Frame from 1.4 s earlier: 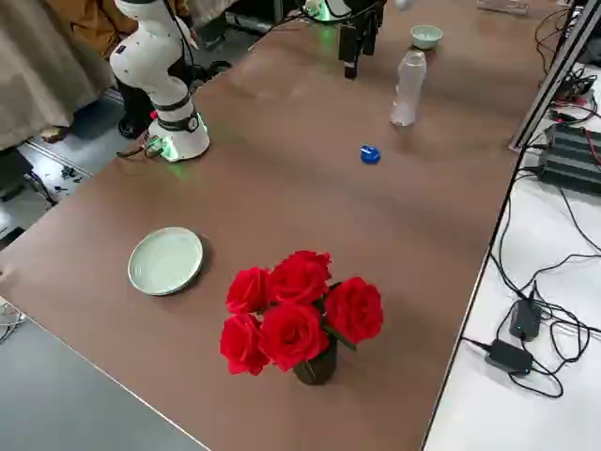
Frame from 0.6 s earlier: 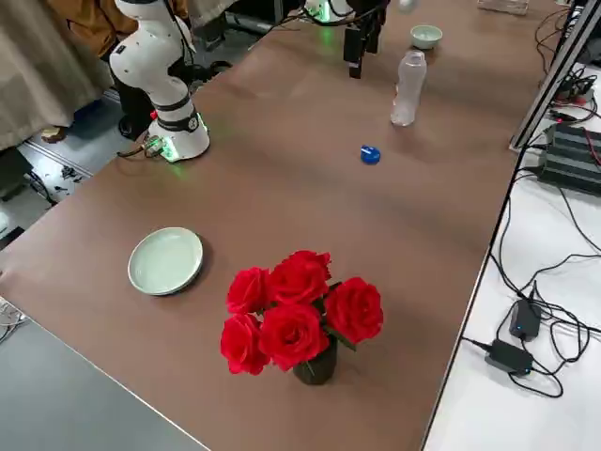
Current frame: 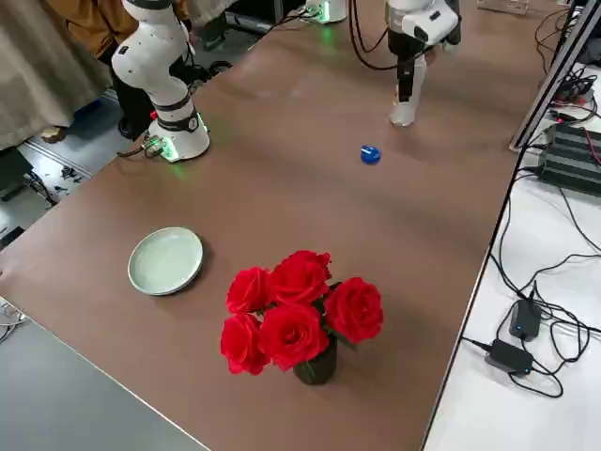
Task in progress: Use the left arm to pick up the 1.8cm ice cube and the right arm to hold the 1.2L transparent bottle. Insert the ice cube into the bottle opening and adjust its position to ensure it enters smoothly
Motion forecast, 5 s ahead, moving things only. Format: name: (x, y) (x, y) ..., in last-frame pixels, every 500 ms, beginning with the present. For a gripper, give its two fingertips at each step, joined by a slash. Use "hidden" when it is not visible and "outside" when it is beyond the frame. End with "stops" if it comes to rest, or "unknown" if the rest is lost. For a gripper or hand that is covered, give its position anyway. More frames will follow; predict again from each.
small ice cube: hidden hidden hidden (425, 37) (425, 37) (425, 37) (425, 37) (425, 37) (425, 37) (429, 31) (435, 22)
left gripper: (403, 101)/(409, 79) (399, 96)/(413, 84) (396, 91)/(417, 90) (393, 86)/(421, 95) (390, 97)/(418, 106) (389, 106)/(416, 114) (389, 103)/(417, 112) (390, 101)/(417, 110) (393, 101)/(419, 109) stops
right gripper: outside outside outside (427, 22)/(434, 14) (425, 30)/(431, 23) (423, 38)/(428, 31) (423, 39)/(428, 33) (424, 39)/(428, 34) (424, 39)/(427, 35) (428, 34)/(431, 29) (434, 24)/(437, 19)

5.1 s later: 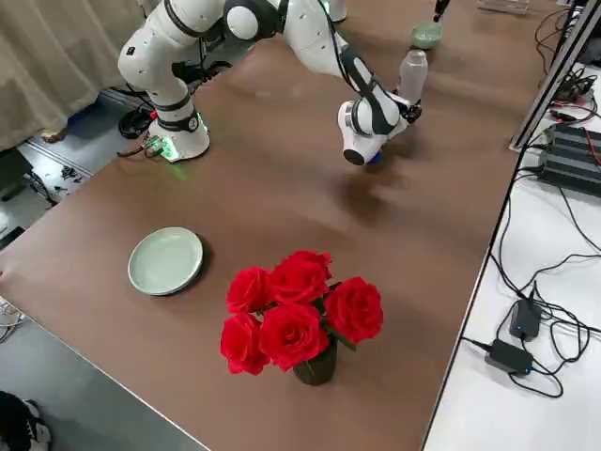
small ice cube: (437, 20) hidden hidden hidden (425, 21) (422, 35) (419, 46) (419, 47) hidden hidden hidden
right gripper: (436, 22)/(439, 17) outside outside outside (424, 22)/(427, 18) (421, 36)/(424, 31) (418, 47)/(421, 42) (417, 48)/(420, 43) (416, 49)/(420, 44) (415, 50)/(419, 44) (422, 39)/(426, 33)

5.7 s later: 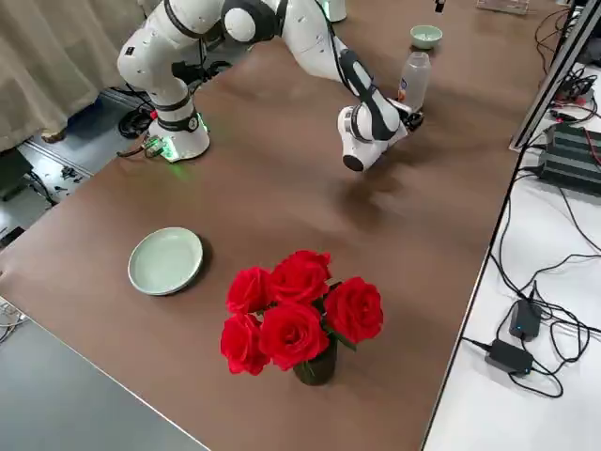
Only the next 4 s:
left gripper: (392, 105)/(422, 116) (399, 99)/(429, 111) (406, 92)/(435, 105) (413, 86)/(442, 99) (382, 90)/(408, 89) (350, 94)/(373, 80) (325, 98)/(346, 72) stops

